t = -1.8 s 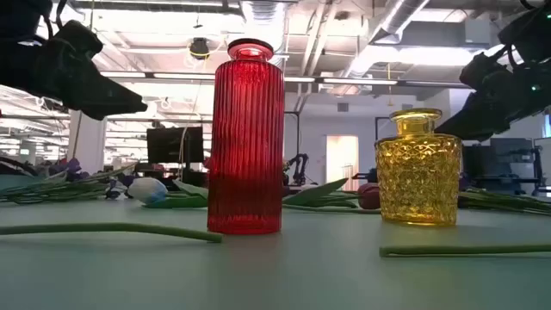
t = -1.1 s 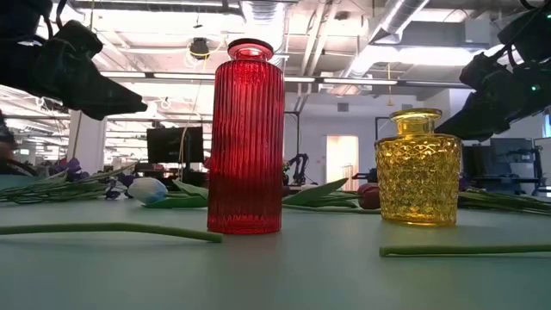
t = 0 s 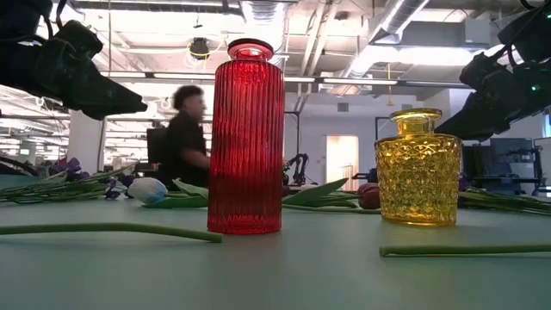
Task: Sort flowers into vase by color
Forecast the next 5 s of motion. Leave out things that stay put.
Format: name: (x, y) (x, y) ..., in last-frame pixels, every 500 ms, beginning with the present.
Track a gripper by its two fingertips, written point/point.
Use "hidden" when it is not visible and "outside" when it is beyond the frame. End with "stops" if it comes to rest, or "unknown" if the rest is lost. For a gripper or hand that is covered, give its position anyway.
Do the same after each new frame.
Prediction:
purple flower sprig: (486, 197) (486, 197) (486, 197) (486, 197) (486, 197) (486, 197) (486, 197) (486, 197) (486, 197) (482, 194) (438, 137)
robot's left gripper: (145, 109)/(140, 103) (145, 109)/(140, 103) (145, 109)/(140, 103) (145, 109)/(140, 103) (145, 110)/(140, 101) (150, 94)/(148, 81) (166, 29)/(164, 14) (185, 38)/(186, 29) (185, 44)/(186, 36) (184, 53)/(184, 45) (184, 54)/(185, 46)
robot's right gripper: (430, 136)/(430, 140) (430, 136)/(430, 140) (430, 136)/(430, 140) (430, 136)/(430, 140) (430, 136)/(429, 139) (420, 83)/(418, 94) (458, 108)/(465, 116) (504, 148)/(517, 150) (510, 195)/(534, 189) (515, 214)/(532, 210) (444, 152)/(446, 153)

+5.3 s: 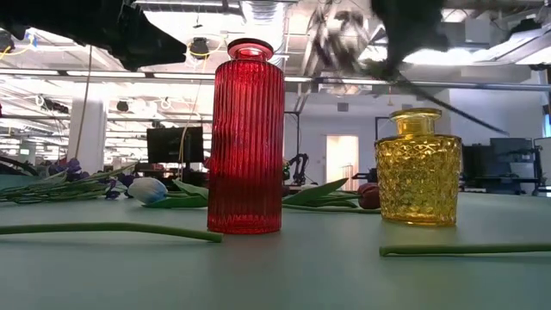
purple flower sprig: (392, 69) hidden (244, 5) (251, 15) (259, 27) (255, 45) (251, 60) stops
robot's left gripper: (185, 57)/(186, 50) (183, 67)/(183, 60) (178, 79)/(179, 73) (173, 94)/(174, 88) (174, 94)/(174, 86) (174, 94)/(174, 86) (184, 78)/(188, 72) (205, 121)/(208, 120) (206, 171)/(208, 174) (207, 185)/(207, 189) (197, 201)/(198, 204)
robot's right gripper: (376, 65)/(377, 65) outside outside outside outside outside (361, 7)/(359, 39) (366, 78)/(371, 97) (372, 24)/(373, 59) outside/(399, 21) outside/(404, 34)

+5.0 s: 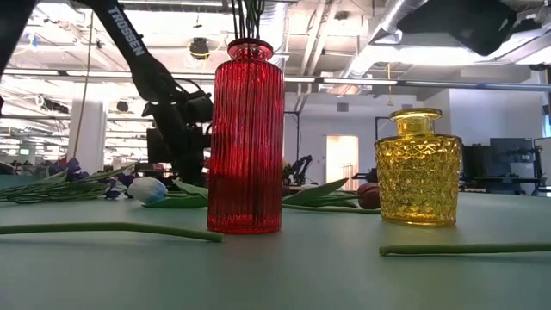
tulip with green stem: (245, 194) (241, 188) hidden hidden hidden hidden (251, 4) (253, 10) (253, 17) (251, 26) (251, 36)
robot's left gripper: (197, 201)/(198, 204) (198, 194)/(198, 194) (237, 86)/(237, 86) outside outside outside outside outside outside outside outside
robot's right gripper: outside/(404, 34) outside/(427, 22) outside/(389, 11) outside outside outside outside outside outside stops

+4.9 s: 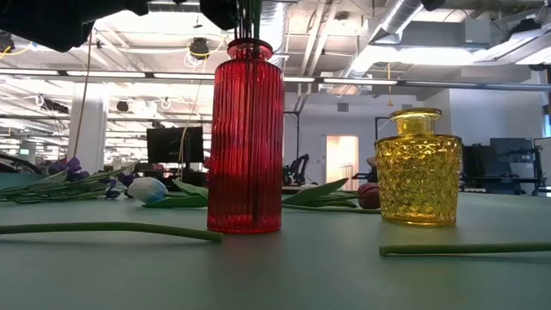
tulip with green stem: (251, 34) (251, 42) (251, 46) (251, 47) (251, 47) (251, 47) (251, 49) (251, 52) (251, 55) stops
robot's left gripper: outside outside outside outside outside outside outside outside outside outside (191, 15)/(171, 3)

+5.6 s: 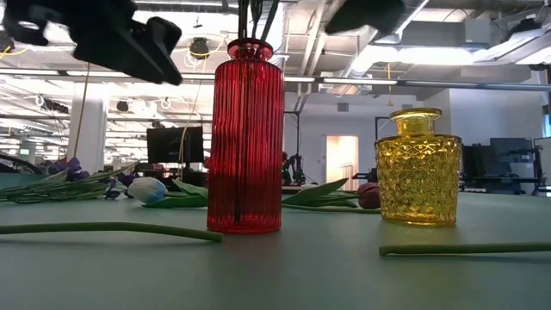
dark red tulip with leaves: (310, 197) (310, 197) (310, 197) (309, 197) (312, 162) (325, 123) (336, 152) (346, 181) (354, 198) (355, 197) (352, 177)
robot's left gripper: (179, 82)/(164, 81) (215, 122)/(207, 122) (232, 193)/(227, 195) (220, 208)/(217, 209) (230, 169)/(230, 169) (254, 88)/(254, 88) (263, 66)/(263, 66) (272, 72)/(272, 72) (287, 151)/(287, 150) (289, 195)/(291, 197) (278, 215)/(279, 216)
robot's right gripper: outside/(336, 34) outside/(405, 20) outside/(412, 31) (401, 12)/(388, 41) (409, 0)/(394, 30) (414, 32)/(412, 40) (402, 83)/(405, 99) (366, 96)/(368, 115) (368, 94)/(368, 114) (375, 94)/(372, 114) (376, 95)/(373, 116)

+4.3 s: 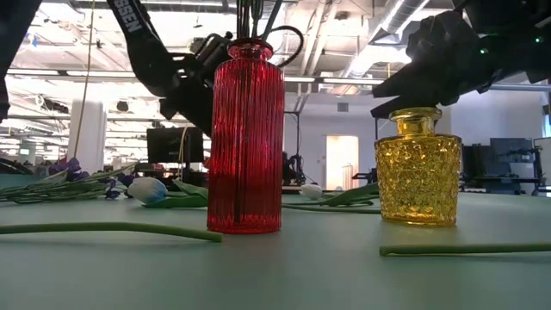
dark red tulip with leaves: (355, 197) (355, 197) (348, 147) (344, 103) (350, 78) (354, 61) (355, 58) (355, 58) (355, 59) (355, 60) (375, 41)
robot's left gripper: (292, 178)/(294, 177) (284, 208)/(285, 211) (275, 198)/(275, 198) (270, 97)/(270, 97) (289, 79)/(289, 79) (301, 68)/(301, 68) (302, 68)/(302, 68) (302, 67)/(302, 67) (302, 68)/(302, 68) (301, 73)/(301, 73) (280, 79)/(281, 70)
robot's right gripper: (372, 94)/(370, 114) (375, 95)/(373, 115) (376, 94)/(374, 115) (383, 40)/(373, 72) (320, 76)/(324, 97) (308, 59)/(311, 81) (306, 48)/(310, 70) (306, 58)/(312, 85) (307, 58)/(312, 79) (309, 65)/(309, 66) (329, 45)/(329, 46)

